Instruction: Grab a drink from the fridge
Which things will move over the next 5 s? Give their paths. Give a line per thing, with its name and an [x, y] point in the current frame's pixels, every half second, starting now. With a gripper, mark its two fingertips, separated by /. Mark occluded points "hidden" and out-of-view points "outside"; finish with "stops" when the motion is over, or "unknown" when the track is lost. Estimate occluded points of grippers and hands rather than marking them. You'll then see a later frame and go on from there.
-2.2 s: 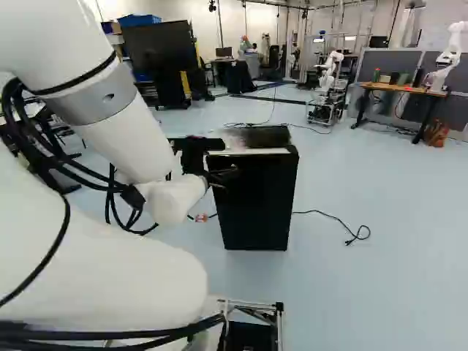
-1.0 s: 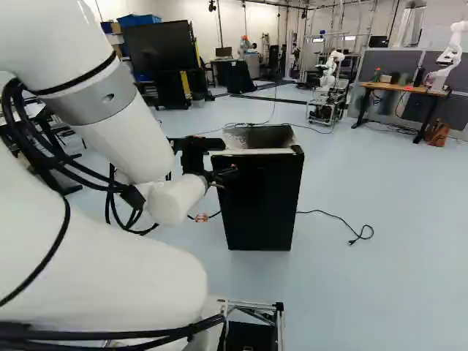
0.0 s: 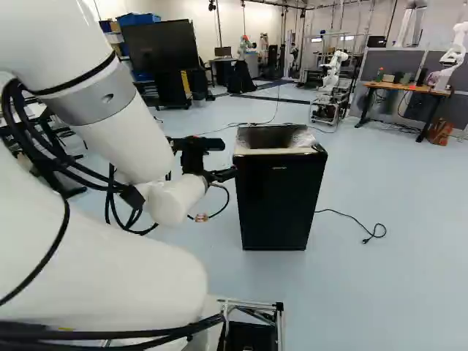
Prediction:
robot's right gripper: [202, 166]/[235, 167] [202, 166]/[235, 167] [202, 166]/[235, 167] [198, 164]/[231, 164] [194, 160]/[225, 161] [192, 159]/[221, 159] [195, 159]/[222, 161] [204, 161]/[229, 164] [214, 162]/[238, 168] [224, 163]/[247, 171] [231, 162]/[253, 171]

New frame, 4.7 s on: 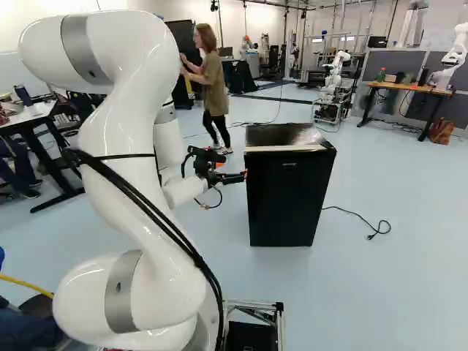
black mini fridge door: [287, 195] [287, 195] [287, 195] [287, 195] [287, 195] [287, 195] [287, 195] [287, 198] [289, 206] [290, 208] [292, 210]
robot's right gripper: [227, 163]/[249, 171] [232, 161]/[253, 170] [235, 158]/[255, 168] [239, 157]/[258, 167] [242, 157]/[262, 168] [245, 157]/[264, 169] [248, 157]/[266, 170] [249, 160]/[267, 173] [250, 167]/[269, 181] [253, 171]/[272, 186] [258, 173]/[276, 189]

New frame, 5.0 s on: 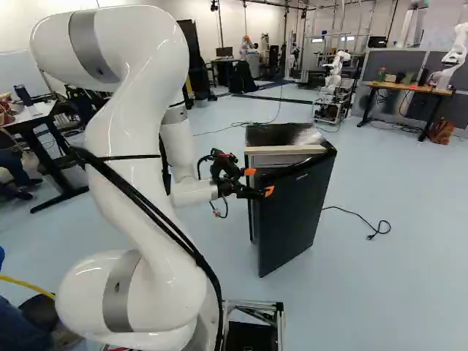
black mini fridge door: [292, 210] [298, 215] [305, 220] [313, 224] [325, 227] [336, 229] [338, 229] [338, 229] [338, 229] [338, 229] [343, 229]
robot's right gripper: [258, 173]/[276, 189] [269, 177]/[284, 198] [287, 187]/[298, 214] [306, 199]/[311, 231] [308, 200]/[312, 232] [313, 199]/[316, 231] [321, 193]/[325, 224] [326, 183]/[334, 212] [330, 180]/[340, 208] [340, 180]/[349, 209] [352, 180]/[359, 210]

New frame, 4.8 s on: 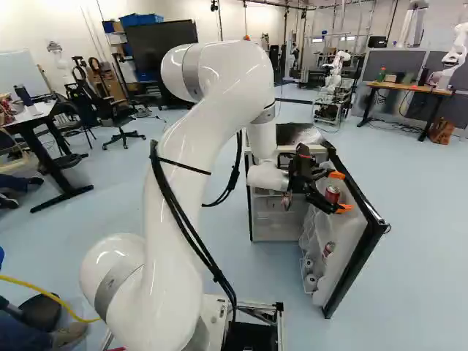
black mini fridge door: [338, 229] [349, 228] [358, 228] stops
robot's right gripper: [346, 180]/[354, 209] [358, 180]/[365, 210] [365, 180]/[372, 211] [353, 177]/[365, 206] [331, 168]/[352, 193] [310, 164]/[336, 182] [292, 163]/[319, 176] [275, 164]/[302, 173] [259, 167]/[286, 172] [257, 172]/[283, 176] [258, 178]/[283, 181]

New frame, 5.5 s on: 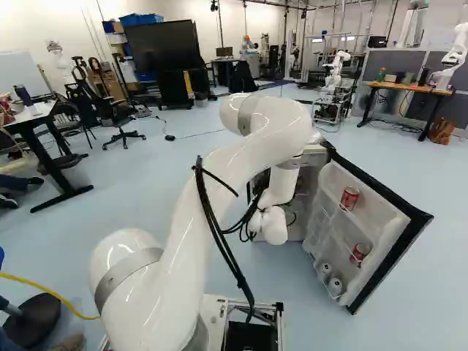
robot's right gripper: [262, 183]/[287, 186] [263, 186]/[288, 188] [265, 188]/[288, 188] [264, 186]/[287, 186] [265, 187]/[287, 186] [268, 190]/[289, 188] [271, 189]/[291, 187] [271, 186]/[291, 184] [270, 185]/[291, 182] [269, 183]/[289, 179] [269, 181]/[289, 177]

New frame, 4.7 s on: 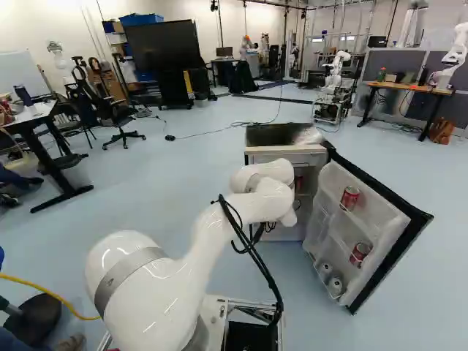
robot's right gripper: [269, 182]/[289, 178] [269, 181]/[288, 177] [274, 178]/[282, 176] [274, 179]/[281, 178] [274, 180]/[281, 179] [273, 180]/[280, 179] [272, 180]/[280, 179] [271, 180]/[279, 180] [269, 180]/[279, 180] [269, 179]/[279, 180] [269, 174]/[280, 175]

